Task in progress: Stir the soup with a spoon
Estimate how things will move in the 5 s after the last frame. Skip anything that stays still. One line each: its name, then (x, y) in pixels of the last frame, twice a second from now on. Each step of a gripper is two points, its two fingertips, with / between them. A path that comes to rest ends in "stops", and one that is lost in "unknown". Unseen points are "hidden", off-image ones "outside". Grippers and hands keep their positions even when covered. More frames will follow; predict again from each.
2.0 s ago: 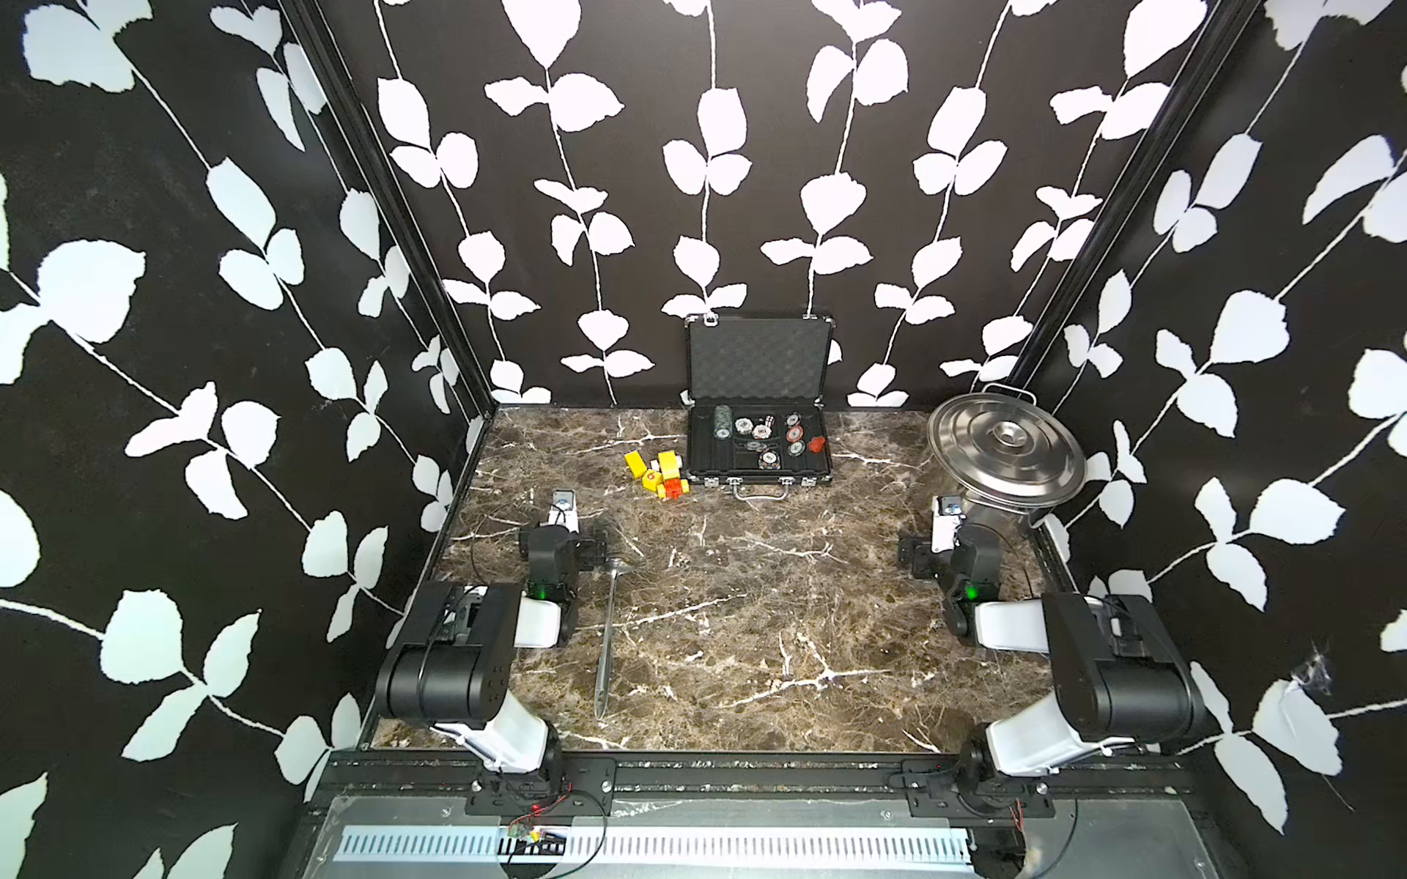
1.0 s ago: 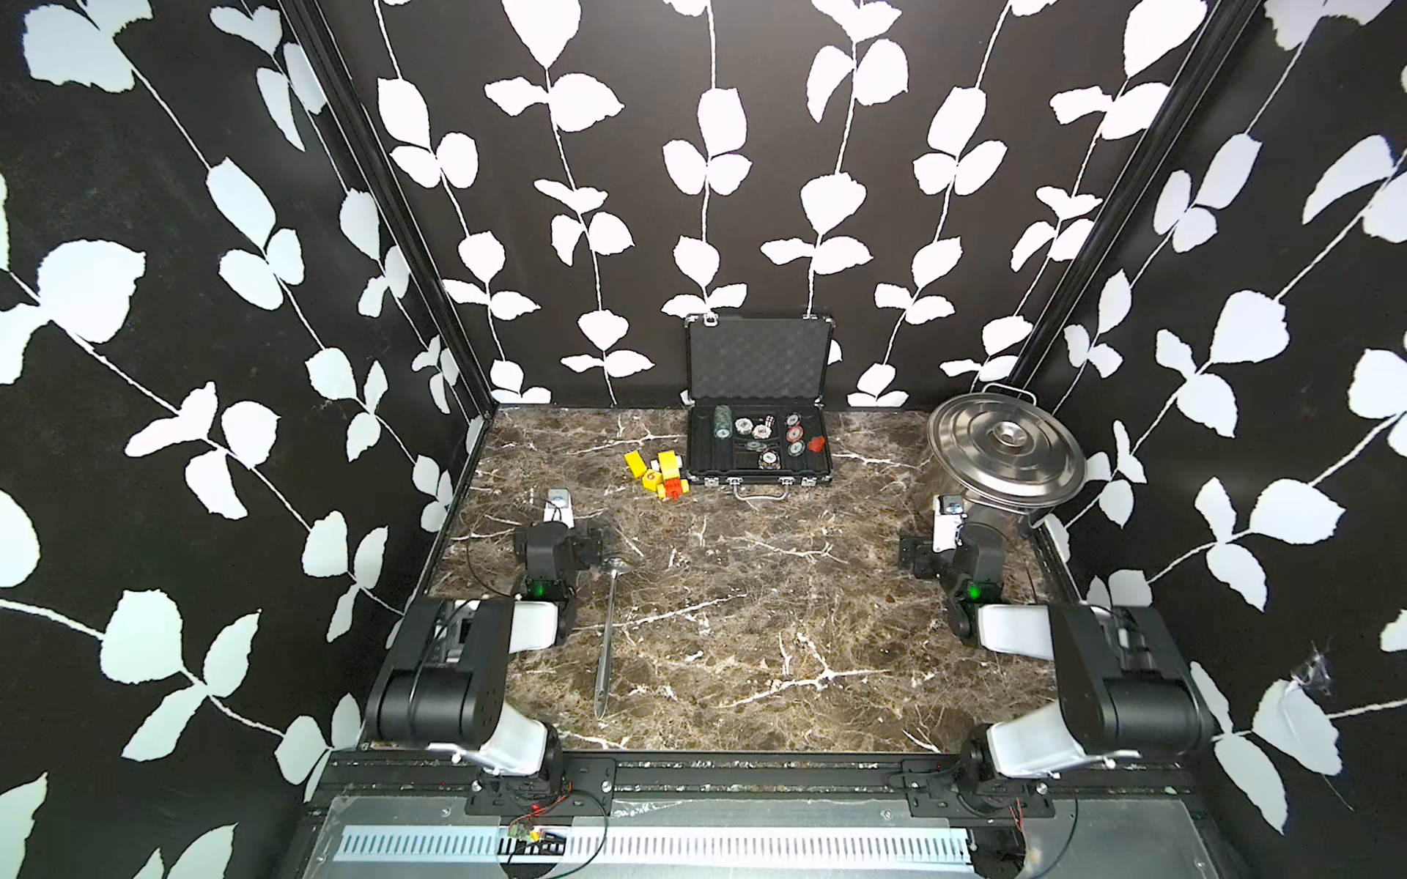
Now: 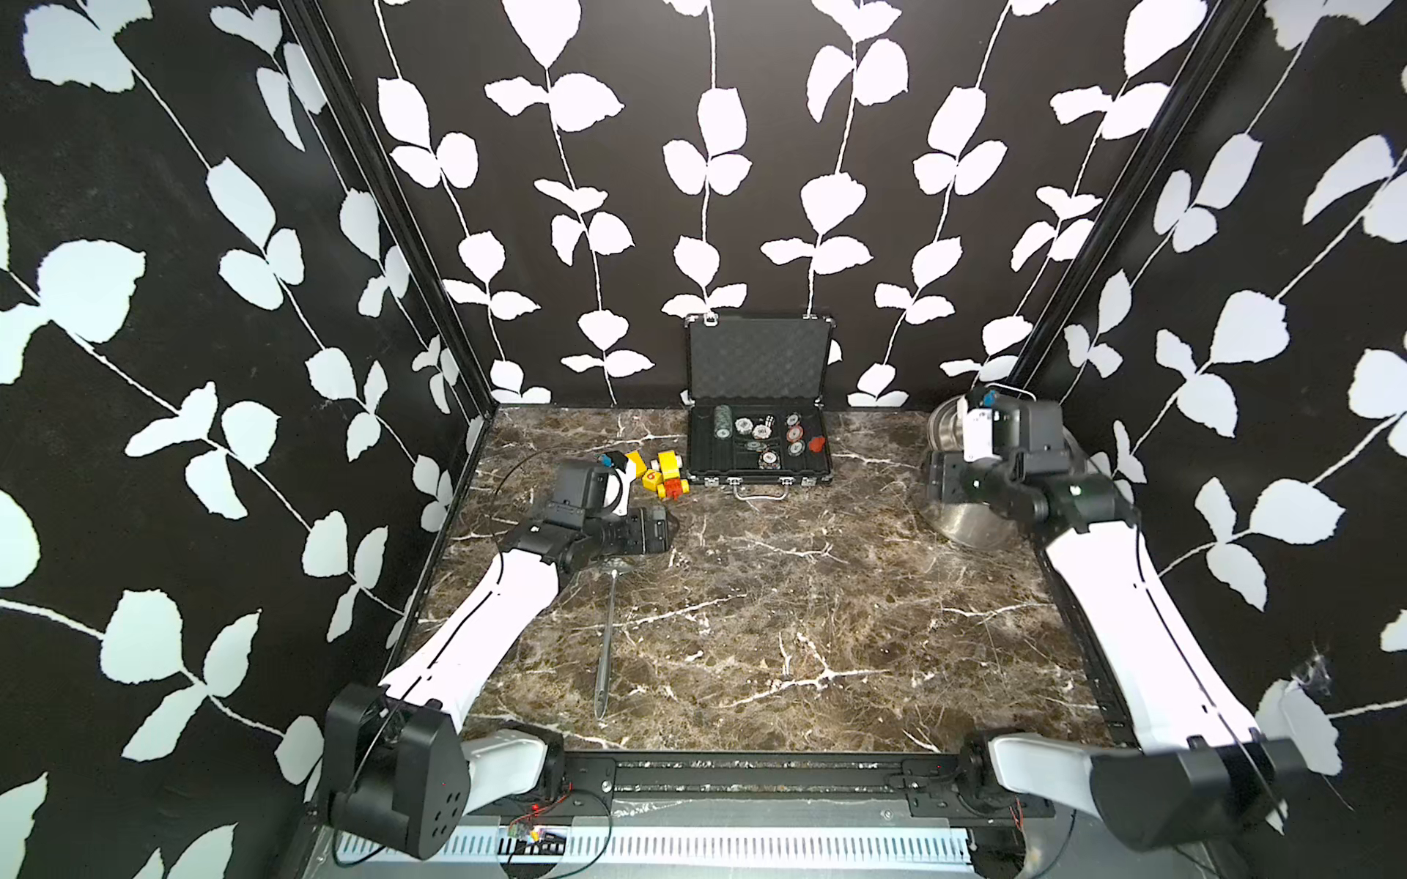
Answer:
stainless steel pot: (1000, 470) (1000, 470) (1000, 470) (1000, 470) (1000, 470) (1000, 470) (1000, 474) (931, 507) (851, 544) (779, 565) (756, 567)
round steel pot lid: (1007, 448) (1007, 448) (1007, 448) (1007, 448) (1007, 448) (1007, 448) (1007, 452) (936, 487) (854, 528) (781, 554) (756, 558)
left gripper: (673, 534)/(653, 508) (673, 530)/(654, 505) (666, 532)/(650, 505) (664, 531)/(648, 505) (662, 530)/(645, 503) (660, 528)/(640, 503) (656, 526)/(638, 501) (643, 528)/(621, 508) (628, 532)/(601, 516) (620, 538)/(589, 524) (624, 541)/(594, 527)
right gripper: (934, 475)/(989, 466) (956, 486)/(991, 467) (955, 498)/(978, 474) (957, 506)/(976, 480) (962, 509)/(978, 485) (967, 508)/(976, 495) (964, 506)/(970, 497) (900, 556)/(905, 548) (827, 615)/(831, 606) (755, 656)/(760, 643) (746, 640)/(753, 611)

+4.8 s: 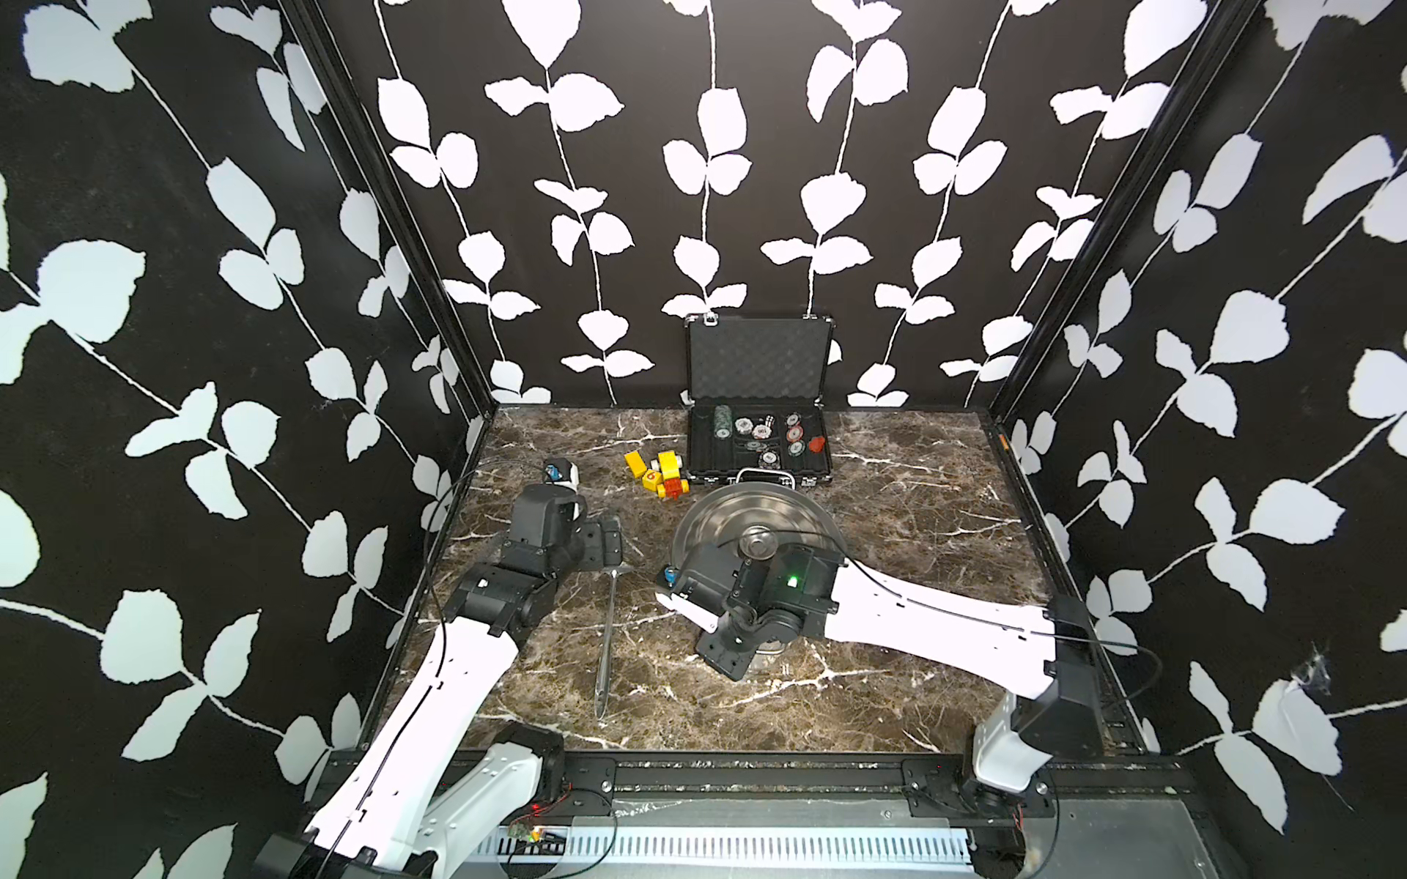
round steel pot lid: (756, 558) (756, 558) (756, 558) (756, 558) (756, 558) (759, 560) (763, 563) (763, 563) (763, 563) (763, 563) (773, 534)
right gripper: (732, 664)/(739, 642) (767, 604)/(774, 565) (765, 579)/(777, 548) (756, 567)/(772, 541) (750, 561)/(767, 537) (749, 561)/(767, 537) (752, 564)/(772, 539) (752, 565)/(775, 545) (754, 563)/(776, 552) (756, 561)/(774, 552) (774, 534)/(790, 523)

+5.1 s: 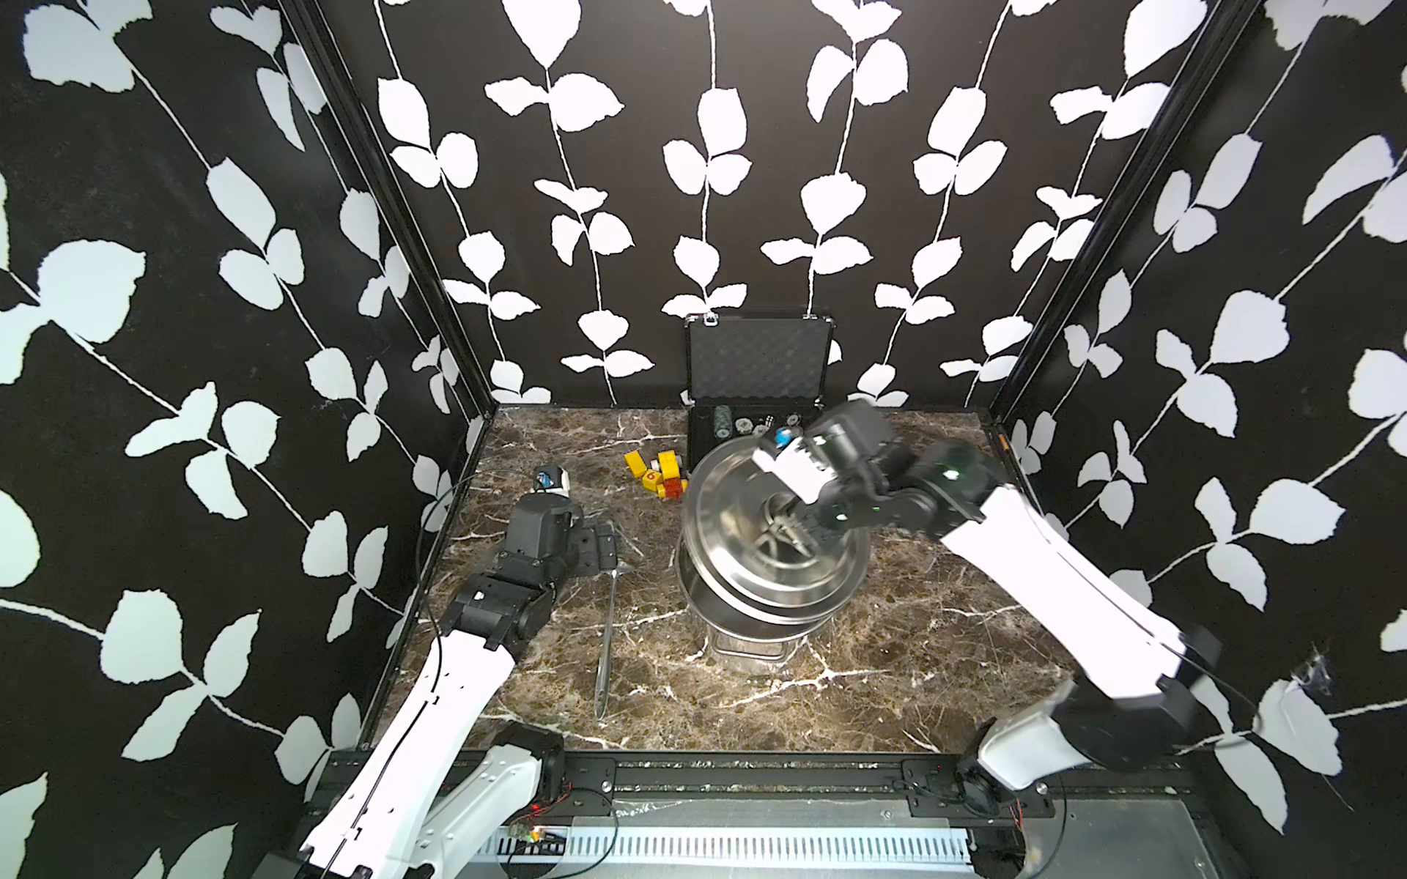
round steel pot lid: (776, 527) (903, 560) (942, 575) (927, 576) stops
long metal ladle: (609, 635) (609, 635) (609, 635) (609, 635) (609, 635) (609, 635) (613, 635) (613, 627) (616, 571) (684, 516) (688, 527)
left gripper: (616, 543)/(587, 530) (623, 560)/(590, 548) (630, 576)/(593, 566) (634, 589)/(596, 581) (635, 599)/(596, 592) (631, 601)/(597, 596) (622, 602)/(603, 600) (616, 599)/(605, 599) (622, 549)/(611, 547) (684, 503)/(675, 499) (699, 514)/(688, 508)
right gripper: (778, 527)/(794, 516) (893, 554)/(910, 545) (931, 568)/(948, 559) (919, 572)/(939, 563) (911, 573)/(939, 563) (907, 562)/(936, 542) (898, 559)/(919, 527) (857, 560)/(870, 525) (787, 587)/(796, 558) (710, 591)/(745, 554) (666, 578)/(708, 558)

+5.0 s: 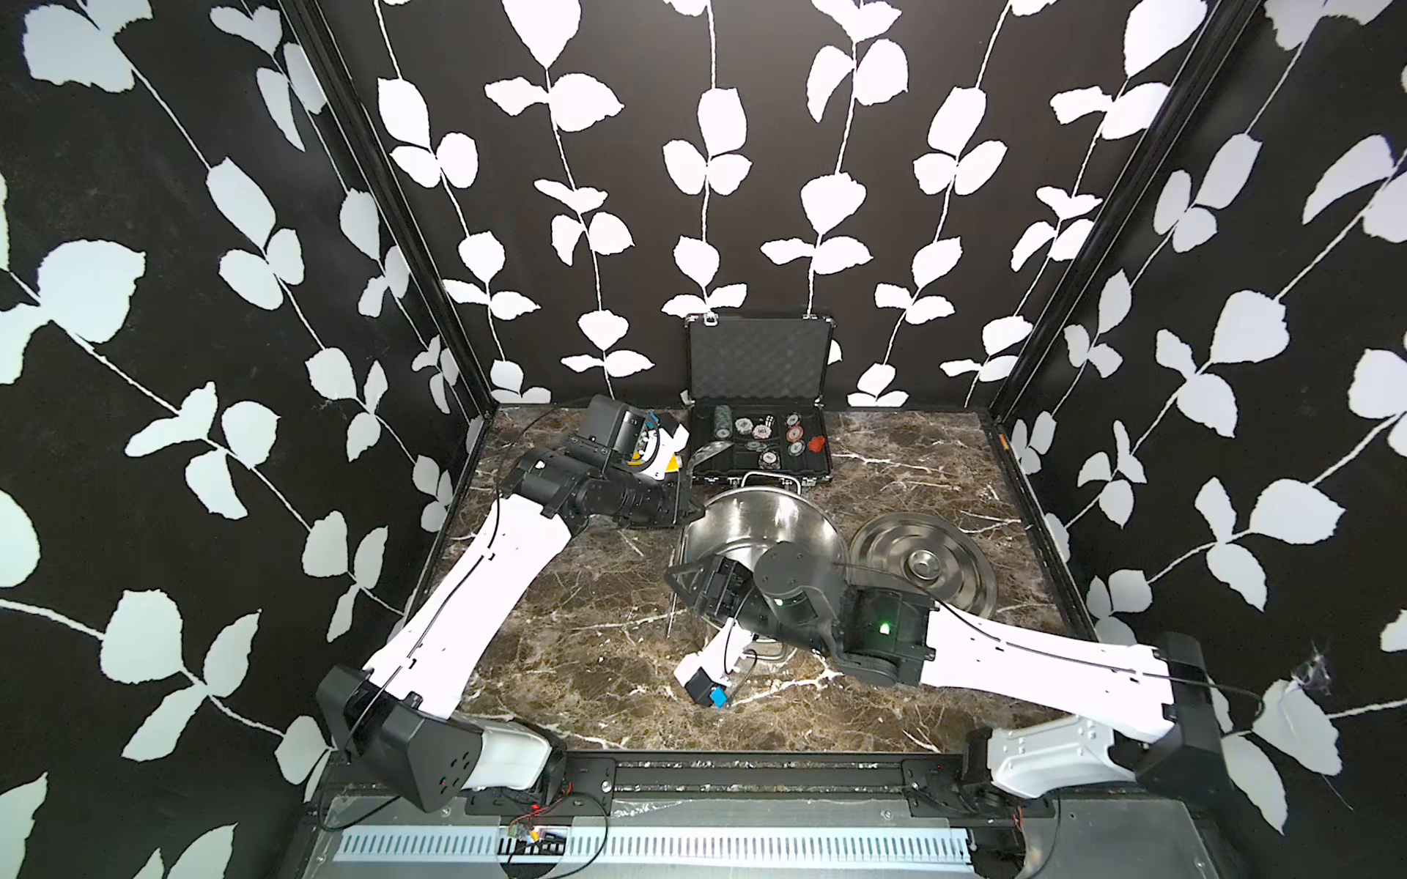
long metal ladle: (688, 527) (688, 527) (686, 532) (739, 523) (777, 532) (788, 569) (766, 565) (744, 561) (744, 559) (799, 562) (783, 556)
left gripper: (699, 514)/(688, 508) (699, 514)/(688, 508) (695, 523)/(682, 488) (644, 536)/(626, 507) (640, 561)/(618, 536) (642, 565)/(624, 541) stops
right gripper: (666, 578)/(708, 558) (658, 582)/(692, 568) (660, 585)/(673, 578) (719, 546)/(729, 539) (776, 495)/(784, 488) (766, 536)/(775, 527) (743, 530)/(751, 522) (720, 525)/(727, 516) (722, 520)/(729, 512) (786, 516)/(795, 510) (768, 512)/(776, 505)

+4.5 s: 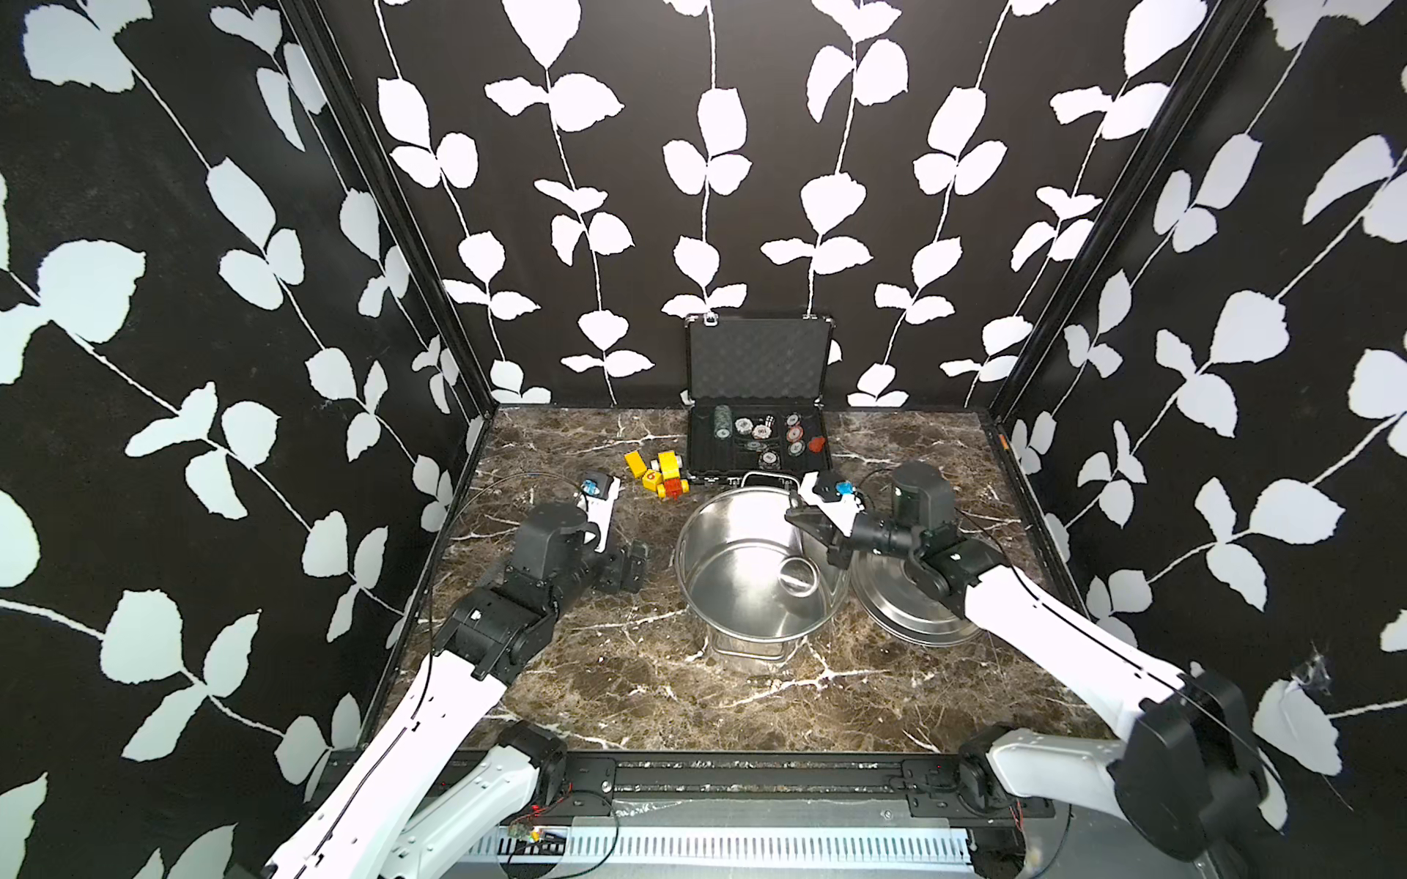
long metal ladle: (800, 563) (784, 557) (768, 551) (752, 545) (758, 580) (751, 603) (717, 579) (775, 565) (798, 581) (736, 601) (725, 583)
right gripper: (787, 516)/(796, 510) (769, 512)/(778, 505) (752, 508)/(759, 501) (734, 503)/(741, 497) (739, 545)/(746, 537) (730, 573)/(737, 564) (693, 547)/(700, 538) (760, 522)/(768, 514) (783, 538)/(792, 531) (710, 573)/(716, 565) (702, 555)/(709, 547)

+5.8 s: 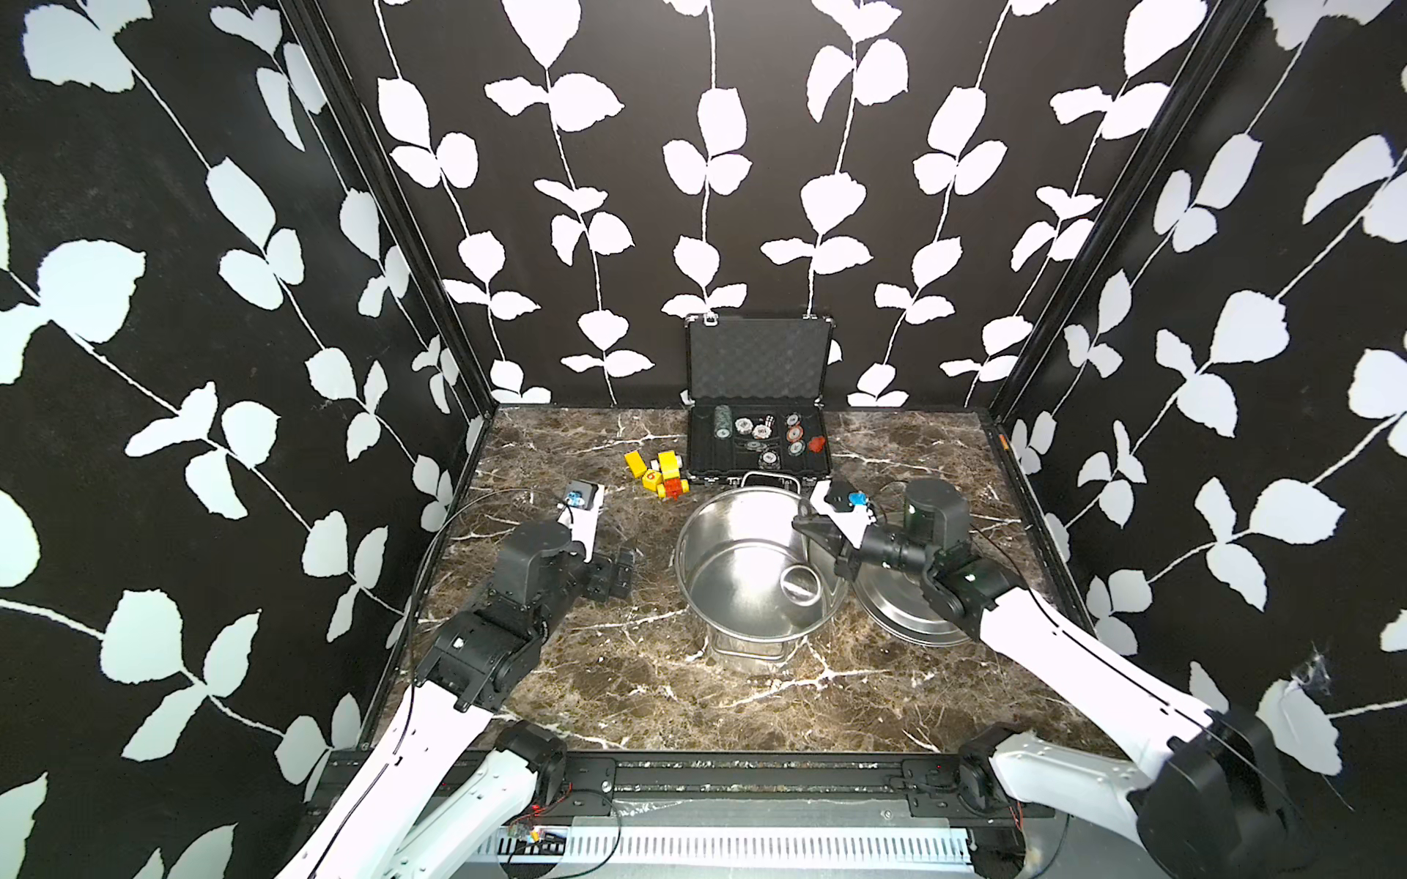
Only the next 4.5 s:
long metal ladle: (802, 569) (754, 604) (722, 577) (762, 555) (794, 580) (757, 605) (719, 570) (775, 558) (808, 589) (742, 595)
right gripper: (794, 525)/(802, 516) (734, 572)/(740, 563) (698, 546)/(704, 538) (746, 515)/(753, 507) (779, 542)/(787, 535) (735, 575)/(741, 566) (695, 538)/(702, 529) (763, 515)/(770, 506) (800, 551)/(807, 542) (724, 567)/(730, 559)

